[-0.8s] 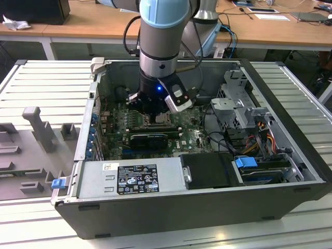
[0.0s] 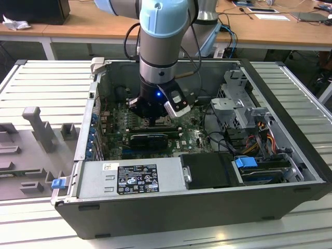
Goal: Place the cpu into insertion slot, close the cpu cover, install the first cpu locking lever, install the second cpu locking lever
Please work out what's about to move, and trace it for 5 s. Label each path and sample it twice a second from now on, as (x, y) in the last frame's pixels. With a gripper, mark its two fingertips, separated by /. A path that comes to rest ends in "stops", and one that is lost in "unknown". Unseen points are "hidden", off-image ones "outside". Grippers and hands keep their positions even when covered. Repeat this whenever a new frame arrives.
gripper: (152, 125)/(152, 125) (150, 125)/(150, 125) (148, 125)/(148, 125) (145, 124)/(145, 124) (144, 124)/(144, 124) stops

